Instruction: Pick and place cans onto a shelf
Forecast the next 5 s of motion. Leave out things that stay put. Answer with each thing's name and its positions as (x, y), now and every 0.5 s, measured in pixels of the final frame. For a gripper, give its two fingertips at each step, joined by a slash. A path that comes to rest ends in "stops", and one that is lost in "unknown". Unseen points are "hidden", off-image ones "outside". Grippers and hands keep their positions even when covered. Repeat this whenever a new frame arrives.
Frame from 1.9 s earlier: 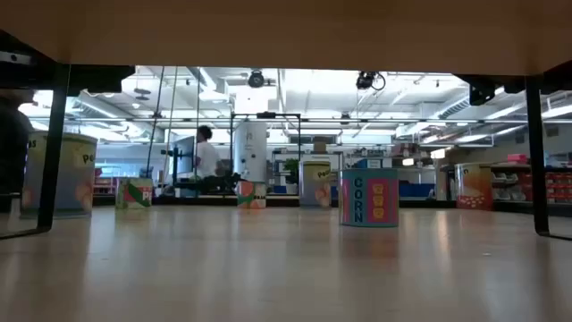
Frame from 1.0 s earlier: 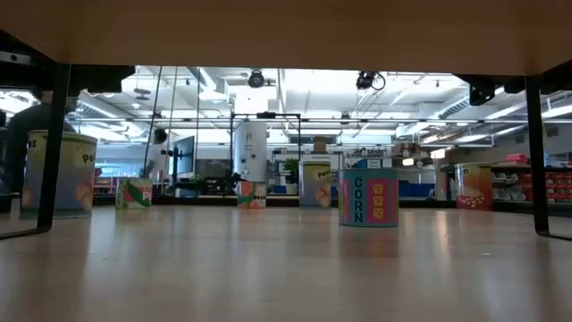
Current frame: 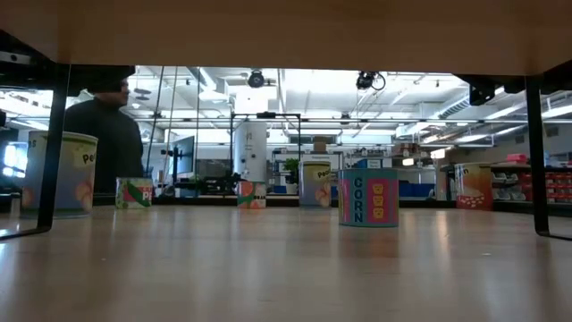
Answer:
orange and yellow can: (474, 186) (474, 186) (474, 186) (474, 186) (474, 186) (474, 186) (474, 186) (474, 186) (474, 186) (469, 181) (461, 172)
right gripper: outside outside outside outside outside outside (396, 116)/(439, 120) (428, 134)/(470, 134) (451, 163)/(494, 162) (448, 171)/(491, 171) (441, 164)/(482, 167)

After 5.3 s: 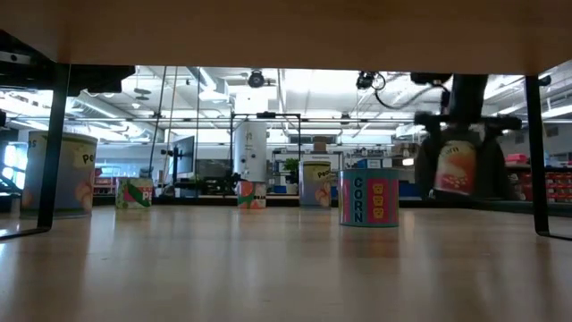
orange and yellow can: (456, 167) (391, 97) hidden hidden hidden hidden hidden hidden hidden hidden hidden
right gripper: (436, 160)/(477, 164) (376, 84)/(412, 93) outside outside outside outside outside outside outside outside outside

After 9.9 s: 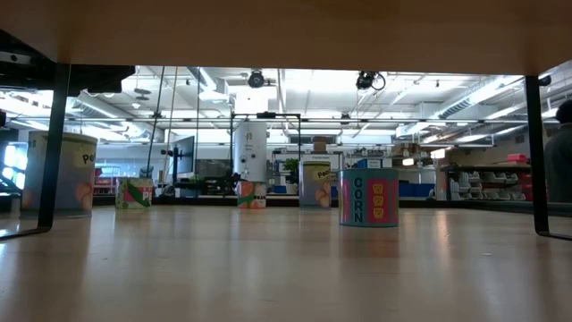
right gripper: outside outside outside outside outside outside (299, 86)/(341, 106) (314, 155)/(376, 157) (341, 187)/(399, 182) (344, 195)/(405, 194) (336, 192)/(385, 193)

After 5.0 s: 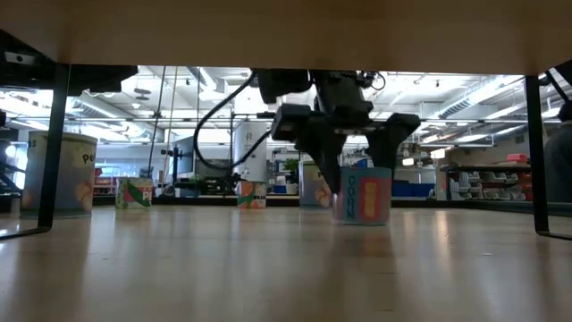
teal and pink corn can: (362, 196) (299, 72) hidden hidden hidden hidden hidden hidden hidden hidden hidden
right gripper: (336, 192)/(385, 193) (279, 61)/(322, 79) outside outside outside outside outside outside outside outside outside

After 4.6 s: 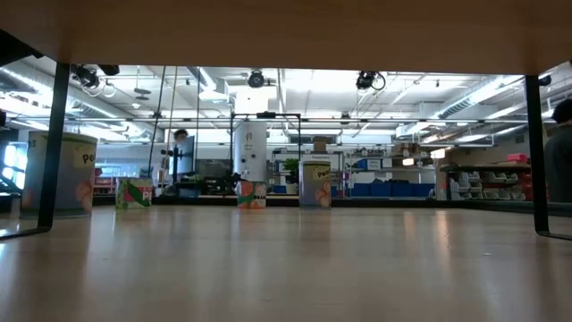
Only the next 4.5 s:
blue and yellow peaches can: (315, 184) (315, 184) (315, 184) (315, 184) (315, 184) (312, 175) (309, 162) hidden hidden hidden
right gripper: outside (329, 64)/(345, 80) (321, 90)/(340, 103) (309, 133)/(333, 141) (301, 158)/(328, 164) (297, 159)/(326, 164) (295, 149)/(323, 155) outside outside outside

